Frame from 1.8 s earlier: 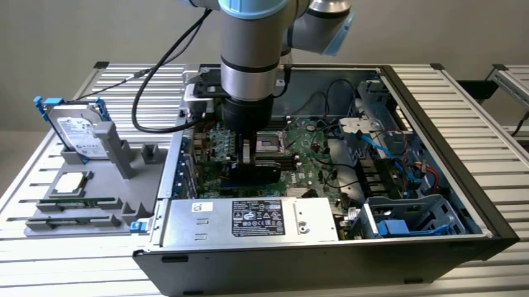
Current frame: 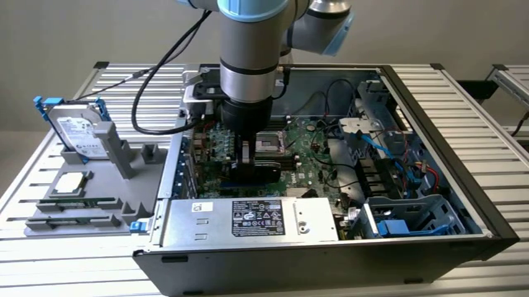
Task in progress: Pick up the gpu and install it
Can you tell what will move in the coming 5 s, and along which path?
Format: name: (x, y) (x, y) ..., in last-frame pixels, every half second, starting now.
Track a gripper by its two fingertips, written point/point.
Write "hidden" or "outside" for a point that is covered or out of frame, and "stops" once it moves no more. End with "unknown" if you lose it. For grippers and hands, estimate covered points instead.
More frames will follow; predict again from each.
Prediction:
gripper: (242, 164)/(243, 179) (242, 162)/(243, 180) (242, 161)/(243, 178) (242, 159)/(242, 176) (241, 157)/(242, 175) stops

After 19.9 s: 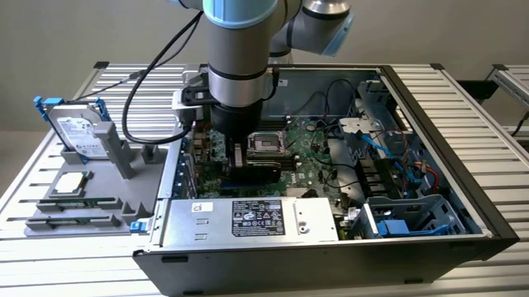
gripper: (234, 167)/(235, 175) (234, 163)/(236, 179) (233, 161)/(236, 180) (233, 158)/(236, 177) (233, 154)/(235, 173) (233, 150)/(235, 169) (233, 152)/(234, 163) (234, 156)/(235, 157) stops

